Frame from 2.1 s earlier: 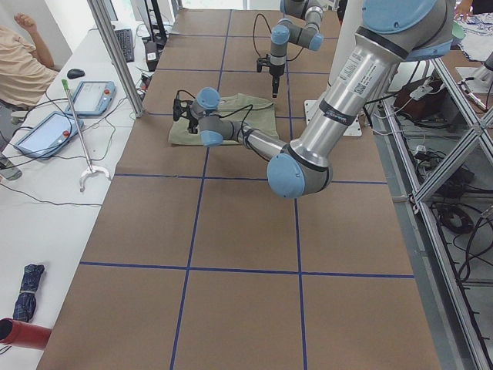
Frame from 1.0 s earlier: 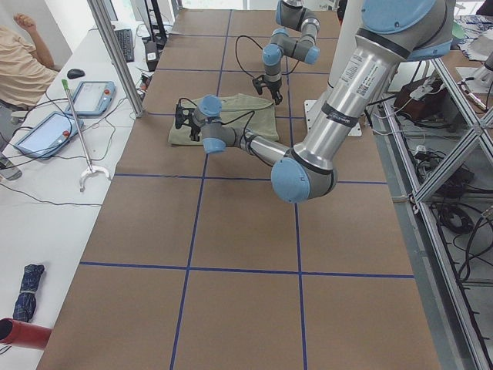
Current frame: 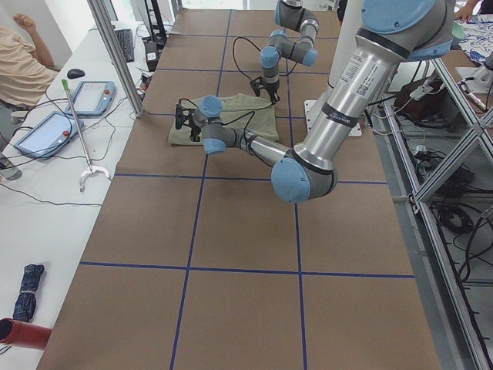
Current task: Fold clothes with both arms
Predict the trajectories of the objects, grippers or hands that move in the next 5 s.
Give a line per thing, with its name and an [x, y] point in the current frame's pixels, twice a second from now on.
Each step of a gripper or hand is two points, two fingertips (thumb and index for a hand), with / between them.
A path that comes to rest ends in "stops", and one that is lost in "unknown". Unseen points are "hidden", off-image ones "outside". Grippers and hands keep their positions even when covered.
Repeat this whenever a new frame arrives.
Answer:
robot's right gripper: [275, 105]/[273, 102] [273, 101]/[273, 101] [276, 94]/[276, 94] [277, 95]/[276, 92] [271, 94]/[267, 85] [247, 98]/[242, 86] [228, 106]/[225, 93] [222, 104]/[219, 92] [214, 95]/[211, 83] [224, 96]/[226, 84] [245, 96]/[252, 87]

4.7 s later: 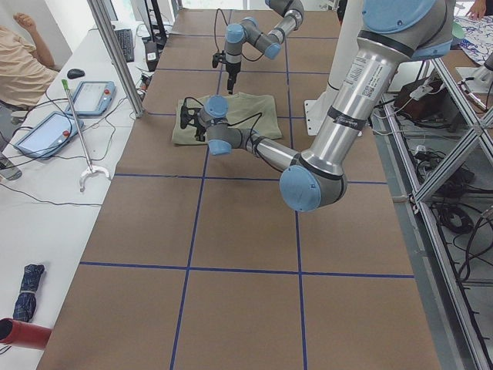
robot's left gripper: [197, 137]/[197, 126] [197, 138]/[198, 127] [197, 137]/[198, 126] [198, 134]/[198, 123] [197, 133]/[198, 122] [198, 133]/[198, 122] [197, 132]/[198, 121] [201, 131]/[202, 120] [228, 129]/[225, 117] [256, 133]/[251, 122] [277, 137]/[271, 126]
robot's right gripper: [232, 95]/[236, 84] [253, 98]/[261, 90] [260, 101]/[269, 94] [261, 101]/[270, 95] [262, 102]/[270, 96] [265, 101]/[267, 100] [264, 100]/[265, 99] [265, 99]/[265, 98] [270, 97]/[271, 97] stops

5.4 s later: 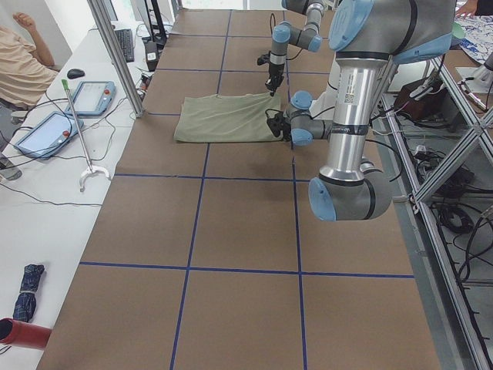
person's hand on the right: [18, 22]/[15, 17] [17, 21]/[14, 16] [17, 21]/[14, 16] [17, 21]/[14, 16] [17, 21]/[14, 16] [17, 21]/[14, 16] [17, 21]/[14, 16] [17, 21]/[14, 16] [25, 31]/[24, 29] [35, 43]/[37, 44] [44, 55]/[49, 59]
robot's left gripper: [282, 140]/[276, 130] [282, 140]/[278, 133] [280, 134]/[280, 133] [290, 119]/[289, 119] [286, 101]/[286, 101] [245, 102]/[245, 101] [217, 114]/[217, 113] [193, 132]/[193, 128] [179, 143]/[179, 133] [176, 156]/[179, 146] [159, 187]/[165, 176]
robot's right gripper: [273, 97]/[273, 96] [273, 97]/[274, 96] [273, 97]/[274, 96] [280, 91]/[281, 90] [271, 81]/[272, 81] [239, 81]/[240, 81] [218, 91]/[218, 91] [206, 95]/[209, 94] [193, 80]/[202, 75] [195, 55]/[202, 49] [205, 23]/[208, 17]

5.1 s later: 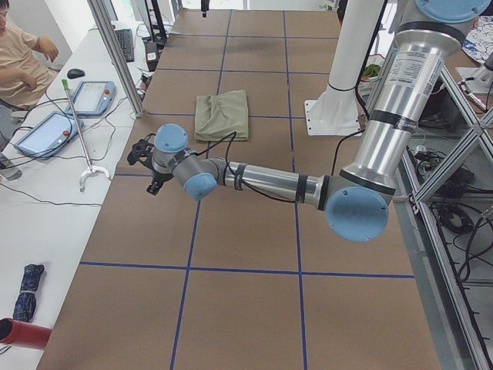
person's hand on the right: [46, 58]/[52, 62] [52, 59]/[57, 63] [57, 59]/[62, 63] [60, 61]/[65, 65] [52, 64]/[58, 68] outside outside outside outside outside outside
person's hand on the left: [33, 79]/[34, 87] [42, 74]/[45, 80] [52, 68]/[55, 73] [52, 61]/[57, 65] [27, 54]/[32, 54] outside outside outside outside outside outside
robot's left gripper: [154, 194]/[161, 183] [152, 216]/[160, 202] [169, 232]/[176, 214] [172, 235]/[182, 209] [172, 231]/[183, 206] [174, 227]/[185, 202] [178, 222]/[190, 198] [182, 221]/[194, 196] [183, 217]/[195, 193] stops
robot's right gripper: [206, 19]/[209, 13] [216, 9]/[218, 3] [221, 14]/[222, 8] [225, 13]/[225, 7] [225, 12]/[224, 6] [223, 9]/[223, 3] [225, 9]/[225, 3] [231, 8]/[230, 1] [231, 8]/[230, 2] stops

